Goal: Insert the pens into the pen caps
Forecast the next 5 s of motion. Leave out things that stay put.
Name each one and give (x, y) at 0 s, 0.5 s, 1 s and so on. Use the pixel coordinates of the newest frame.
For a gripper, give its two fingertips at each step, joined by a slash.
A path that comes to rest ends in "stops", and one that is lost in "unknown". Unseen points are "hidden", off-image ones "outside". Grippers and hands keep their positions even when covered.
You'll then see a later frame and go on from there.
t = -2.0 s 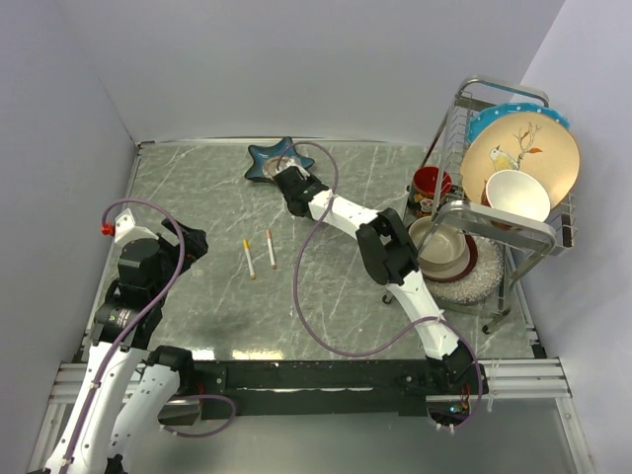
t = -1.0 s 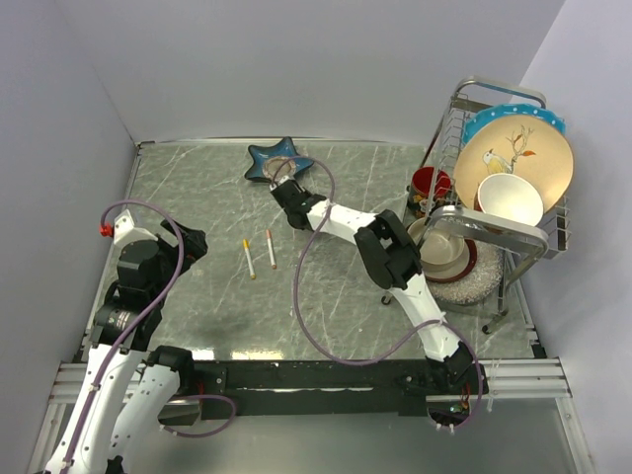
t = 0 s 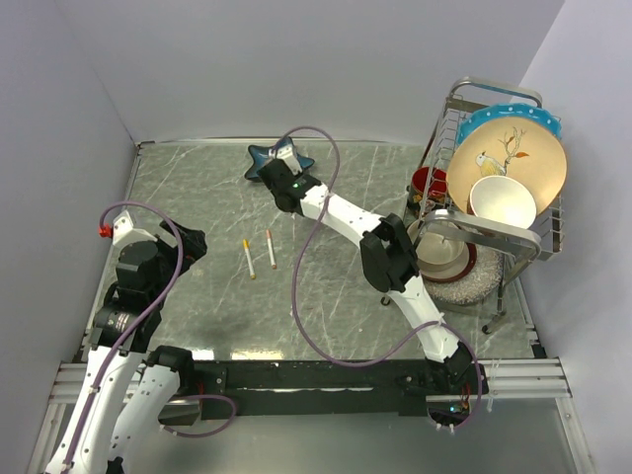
robot's left gripper: (172, 253)/(200, 232) (172, 253)/(200, 233) (171, 253)/(199, 233) (171, 253)/(199, 233) (170, 253)/(198, 232) (169, 253)/(197, 232) (168, 253)/(196, 232) (160, 259)/(184, 232) (150, 285)/(163, 249) (149, 284)/(149, 254) (153, 278)/(152, 249)
robot's right gripper: (308, 197)/(313, 195) (304, 205)/(313, 204) (309, 208)/(319, 208) (307, 214)/(316, 215) (310, 216)/(315, 217) (309, 217)/(313, 217) (313, 238)/(315, 237) (308, 279)/(310, 278) (309, 294)/(319, 292) (306, 283)/(318, 279) (292, 293)/(304, 287)

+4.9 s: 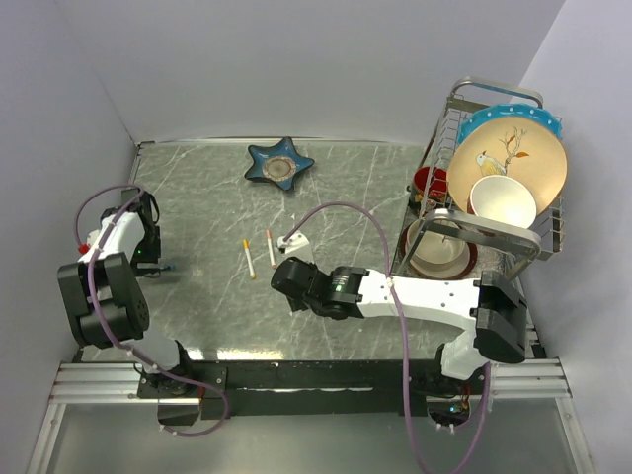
blue pen: (156, 269) (156, 269) (155, 276) (178, 272) (217, 259) (254, 252) (259, 262) (257, 266) (251, 263) (245, 259) (239, 263)
robot's left gripper: (152, 277)/(152, 249) (159, 280)/(159, 259) (163, 280)/(163, 278) (185, 263)/(186, 263) (237, 253)/(237, 253) (256, 267)/(256, 267) (260, 276)/(260, 276) (260, 273)/(264, 276) (262, 275)/(262, 275) (255, 270)/(255, 270) (249, 273)/(250, 273)
robot's right gripper: (293, 293)/(305, 287) (293, 290)/(305, 283) (291, 287)/(303, 281) (285, 281)/(300, 273) (289, 238)/(309, 234) (258, 241)/(280, 236) (250, 241)/(262, 238) (251, 244)/(251, 244) (247, 246)/(256, 244) (292, 252)/(307, 249) (299, 275)/(313, 270)

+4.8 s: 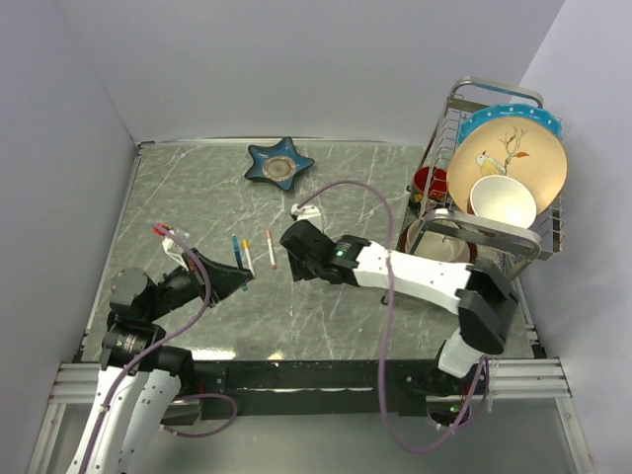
blue pen: (240, 263) (238, 262) (236, 262) (236, 261) (237, 260) (238, 257) (251, 269) (267, 285) (277, 290) (285, 293) (288, 290)
robot's left gripper: (250, 272)/(251, 273) (247, 271)/(247, 272) (246, 271)/(247, 271) (246, 270)/(246, 271) (246, 269)/(247, 270) (248, 265)/(249, 266) (261, 281)/(262, 281) (275, 297)/(275, 297) (285, 300)/(285, 300) (293, 306)/(293, 306) (295, 300)/(295, 300)
robot's right gripper: (297, 268)/(311, 264) (303, 284)/(314, 280) (305, 281)/(309, 279) (307, 280)/(311, 278) (308, 280)/(316, 278) (312, 280)/(315, 279) (318, 279)/(322, 278) (317, 265)/(321, 265) (307, 248)/(311, 248) (295, 243)/(299, 243) (290, 245)/(293, 245)

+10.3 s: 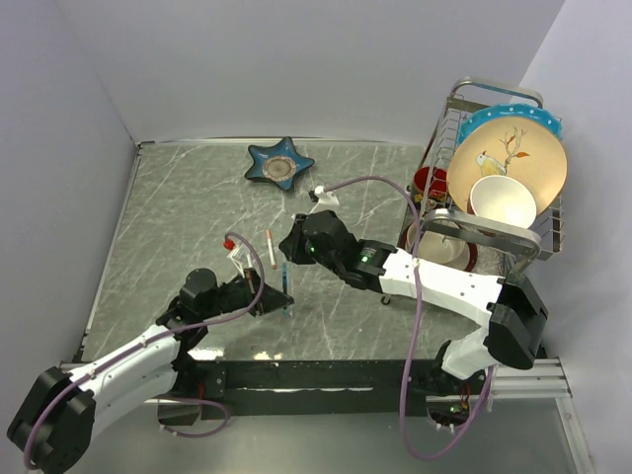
blue pen: (285, 286) (286, 286) (288, 287) (283, 288) (275, 288) (265, 276) (265, 273) (270, 281) (275, 282) (268, 271) (259, 261)
robot's left gripper: (292, 299)/(292, 299) (293, 299)/(293, 299) (295, 294)/(295, 294) (291, 293)/(291, 294) (281, 298)/(281, 298) (272, 280)/(273, 281) (276, 283)/(277, 283) (280, 290)/(280, 291) (283, 291)/(283, 292) (279, 292)/(279, 292) (256, 268)/(256, 267)
robot's right gripper: (282, 245)/(285, 245) (284, 249)/(287, 249) (285, 248)/(288, 248) (281, 250)/(284, 250) (269, 261)/(272, 261) (263, 290)/(263, 290) (270, 270)/(288, 265) (259, 247)/(279, 241) (265, 251)/(268, 250) (266, 251)/(270, 251) (269, 262)/(293, 256)

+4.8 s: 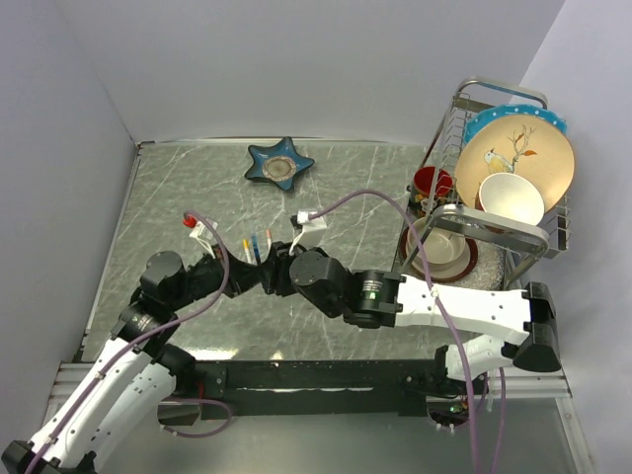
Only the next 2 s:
blue pen: (259, 261) hidden (216, 274) (216, 274) hidden
robot's left gripper: (269, 271)/(269, 271) (233, 264)/(234, 263) (221, 276)/(224, 274) (211, 263)/(238, 250) (227, 248)/(252, 254)
robot's right gripper: (258, 266)/(273, 262) (289, 261)/(315, 254) (300, 264)/(326, 257) (299, 268)/(325, 259) (295, 264)/(329, 256)

